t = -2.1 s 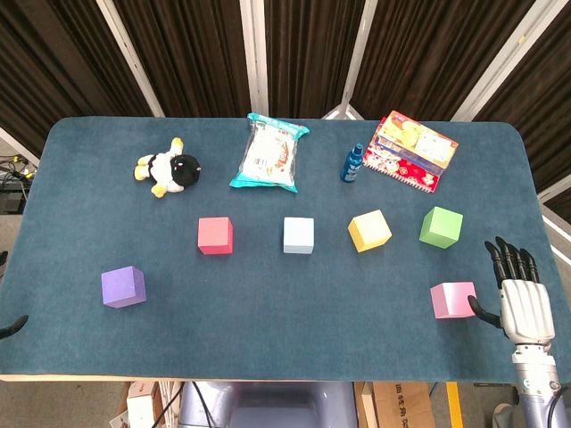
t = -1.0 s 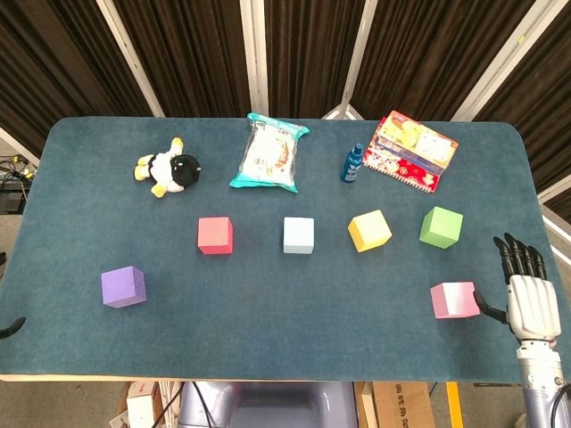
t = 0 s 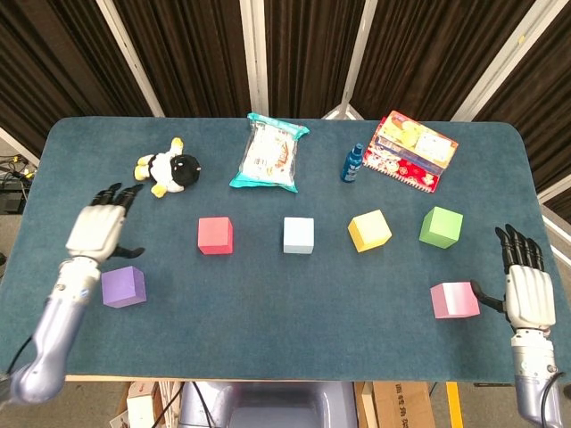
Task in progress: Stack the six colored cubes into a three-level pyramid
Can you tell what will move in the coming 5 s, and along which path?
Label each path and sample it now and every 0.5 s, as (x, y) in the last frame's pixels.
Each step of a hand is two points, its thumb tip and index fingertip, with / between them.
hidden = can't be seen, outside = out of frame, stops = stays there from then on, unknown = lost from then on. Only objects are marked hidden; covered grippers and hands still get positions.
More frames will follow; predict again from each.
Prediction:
red cube: (215, 235) (215, 235) (215, 235) (215, 235) (216, 235) (231, 232) (251, 230) (260, 230) (262, 233) (253, 234) (254, 235)
left robot hand: (144, 250)/(142, 185) (167, 242)/(170, 185) (185, 247)/(195, 191) (200, 250)/(214, 195) (211, 249)/(224, 198) (229, 246)/(241, 195) (249, 243)/(261, 193) (257, 244)/(268, 195) (259, 246)/(269, 198) (249, 248)/(259, 200) (252, 248)/(260, 201)

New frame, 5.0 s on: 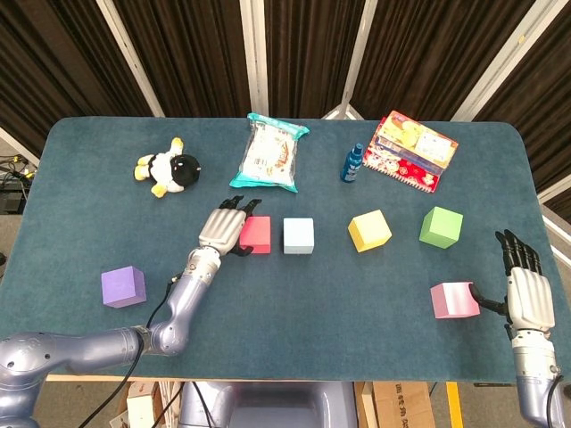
red cube: (254, 235) (261, 234) (266, 235) stops
left robot hand: (252, 248)/(260, 201) (259, 247)/(268, 201) (263, 249)/(273, 203) (267, 249)/(276, 202) (267, 249)/(276, 203) (264, 254)/(275, 205) (262, 257)/(274, 203) (256, 251)/(268, 194) (243, 245)/(256, 189) (240, 241)/(252, 187) (239, 235)/(250, 180)

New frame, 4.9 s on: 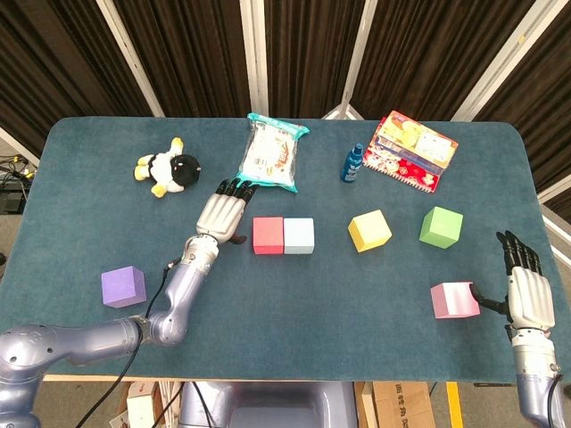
left robot hand: (245, 238)/(257, 185) (191, 234)/(195, 173) (105, 249)/(88, 181) (79, 248)/(53, 176) (75, 245)/(44, 171) (75, 244)/(42, 170) (76, 244)/(45, 172) (75, 244)/(44, 172) (76, 244)/(45, 173) (79, 247)/(50, 175) (80, 247)/(51, 176)
right robot hand: (471, 284)/(497, 233) (464, 284)/(489, 230) (441, 281)/(458, 223) (386, 259)/(385, 201) (369, 255)/(361, 203) (370, 254)/(363, 204) (371, 252)/(364, 202) (360, 247)/(354, 199) (358, 242)/(351, 193) (363, 242)/(357, 195) (363, 243)/(356, 199)

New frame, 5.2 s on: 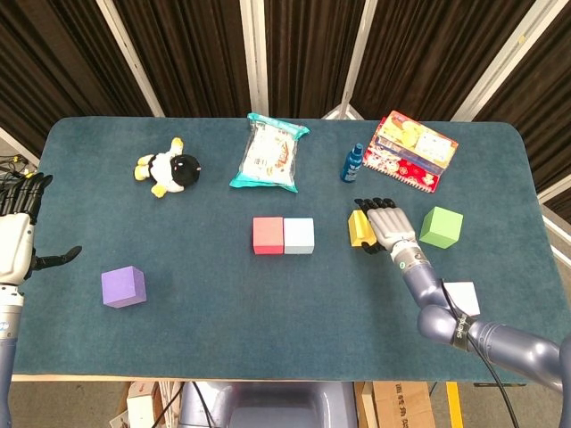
yellow cube: (367, 228) (367, 228) (356, 231) (345, 235) (340, 235) (335, 234) (330, 234) (327, 235) stops
right robot hand: (363, 243)/(355, 201) (361, 240)/(356, 197) (352, 243)/(344, 199) (341, 248)/(332, 203) (336, 247)/(327, 203) (329, 246)/(321, 202) (323, 246)/(315, 203) stops

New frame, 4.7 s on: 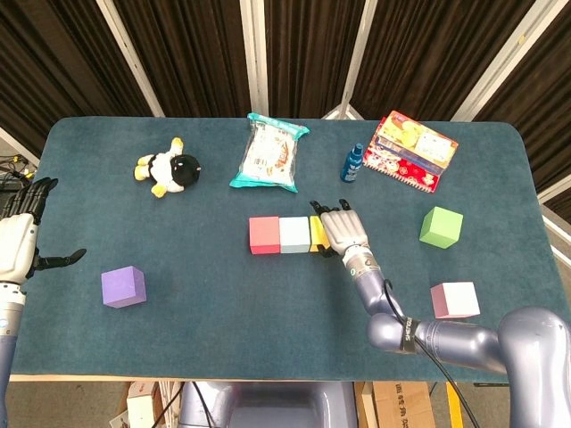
right robot hand: (318, 246)/(310, 202) (319, 246)/(312, 204) (320, 249)/(312, 206) (328, 256)/(320, 208) (346, 258)/(341, 210) (362, 271)/(357, 226) (357, 277)/(350, 233) (353, 277)/(346, 234) (346, 279)/(339, 236) (343, 280)/(336, 235) (353, 270)/(350, 224)

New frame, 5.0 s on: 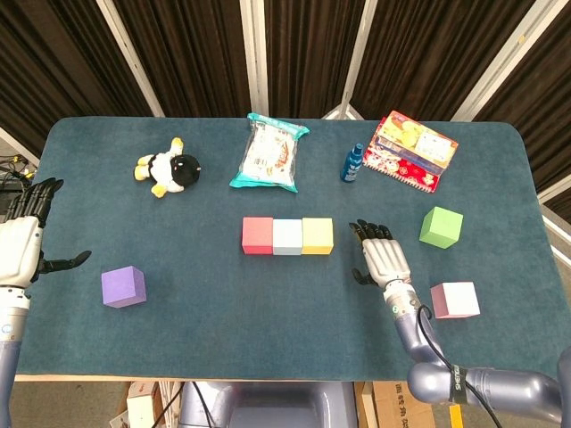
left robot hand: (90, 252)/(62, 180) (90, 251)/(62, 180) (90, 251)/(61, 179) (89, 248)/(57, 177) (87, 246)/(53, 175) (85, 244)/(50, 173) stops
right robot hand: (353, 270)/(350, 224) (330, 267)/(326, 218) (302, 268)/(300, 217) (289, 261)/(287, 209) (285, 257)/(284, 207) (283, 253)/(282, 205) (285, 252)/(284, 205) (285, 251)/(284, 204) stops

